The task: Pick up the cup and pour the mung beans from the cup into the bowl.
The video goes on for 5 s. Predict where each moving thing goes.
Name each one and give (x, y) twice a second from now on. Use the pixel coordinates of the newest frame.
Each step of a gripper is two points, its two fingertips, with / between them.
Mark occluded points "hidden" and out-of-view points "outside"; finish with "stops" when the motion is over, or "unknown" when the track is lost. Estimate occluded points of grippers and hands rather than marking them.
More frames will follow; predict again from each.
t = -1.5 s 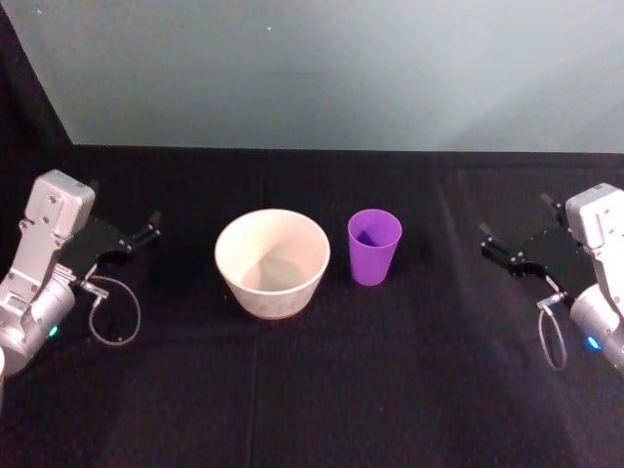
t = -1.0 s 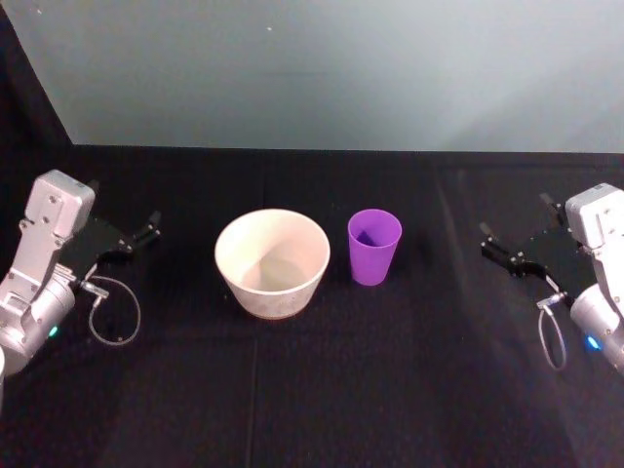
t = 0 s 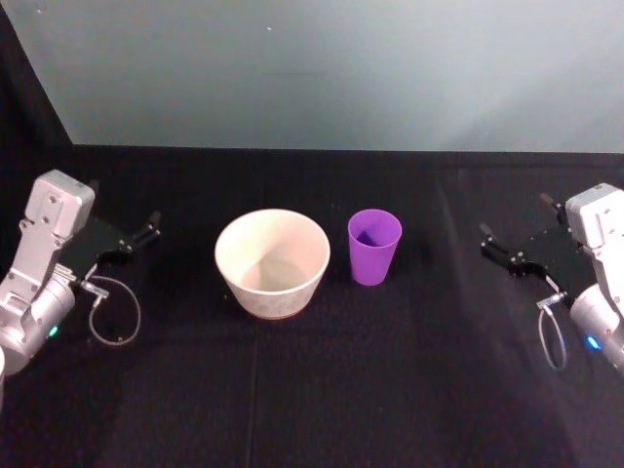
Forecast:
purple cup: (373, 247) (373, 247) (373, 247) (373, 247) (373, 247) (373, 247) (373, 247) (374, 246) (374, 245) (384, 226) (393, 202)
robot's right gripper: (484, 227)/(541, 197) (439, 262)/(492, 229) (441, 261)/(494, 228) (400, 271)/(449, 237) (365, 267)/(411, 234) (347, 259)/(392, 228) (341, 253)/(386, 223) (338, 249)/(379, 223) (343, 246)/(377, 226) (357, 225)/(391, 205) (365, 196)/(401, 176)

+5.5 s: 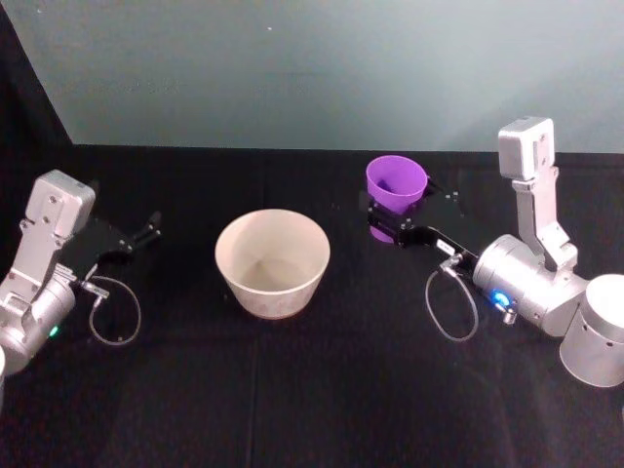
purple cup: (394, 198) (394, 198) (394, 198) (394, 198) (397, 199) (397, 199) (397, 199) (397, 199) (395, 199) (384, 197) (363, 194)
robot's right gripper: (364, 195)/(400, 175) (364, 196)/(400, 175) (364, 196)/(400, 175) (364, 196)/(400, 175) (364, 196)/(400, 175) (364, 196)/(400, 175) (364, 196)/(400, 175) (364, 196)/(400, 175) (364, 196)/(400, 175) (364, 196)/(400, 175) (339, 199)/(373, 167)

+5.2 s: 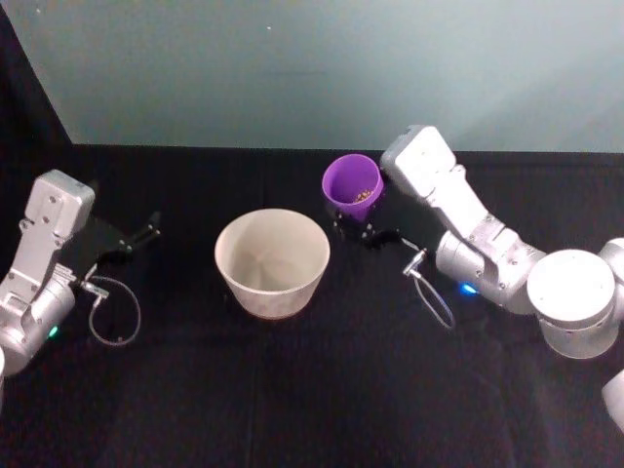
purple cup: (355, 193) (337, 194) (321, 199) (311, 206) (305, 209) stops
green mung beans: (364, 203) hidden hidden hidden hidden hidden (300, 220) (297, 224) (293, 231) (289, 241) (282, 253)
robot's right gripper: (331, 205)/(363, 167) (320, 211)/(344, 167) (301, 222)/(315, 174) (296, 228)/(301, 180) (291, 229)/(289, 182) (289, 229)/(282, 185) (290, 228)/(280, 185) stops

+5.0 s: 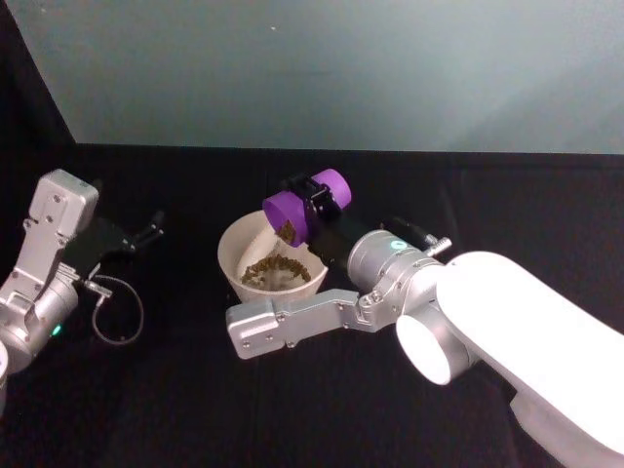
purple cup: (305, 207) (301, 208) (301, 208) (300, 208) (300, 208) (299, 210) (298, 205) (299, 192) (300, 179) (313, 175) (346, 182)
green mung beans: (282, 253) (276, 262) (274, 265) (274, 267) (273, 269) (273, 272) (273, 273) hidden hidden hidden hidden
robot's right gripper: (295, 227)/(281, 186) (293, 228)/(279, 188) (293, 227)/(279, 187) (293, 228)/(278, 188) (295, 229)/(276, 192) (296, 230)/(274, 195) (296, 229)/(271, 197) (295, 229)/(271, 197) (286, 222)/(268, 183) (290, 169)/(307, 117) (317, 145)/(353, 106)

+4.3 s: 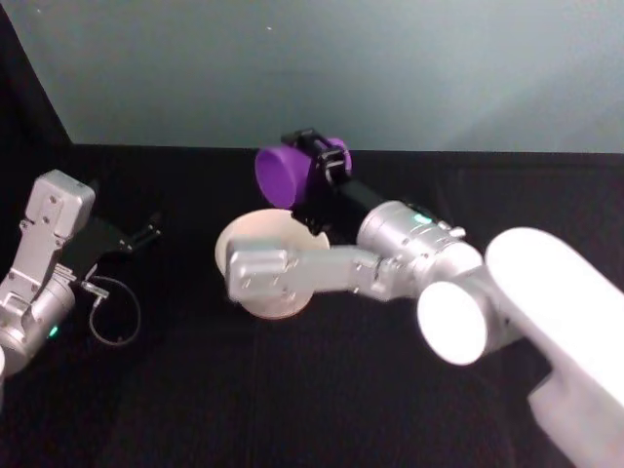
purple cup: (300, 172) (333, 179) (365, 186) (381, 201) (386, 221) (383, 229) (382, 236) (388, 238) stops
robot's right gripper: (285, 190)/(286, 141) (307, 148)/(338, 101) (338, 170)/(373, 145) (355, 209)/(387, 187) (355, 222)/(386, 201) (354, 229)/(384, 207) (355, 239)/(387, 216) (357, 233)/(399, 203) (378, 191)/(427, 161) (453, 156)/(514, 137) (457, 185)/(516, 168)

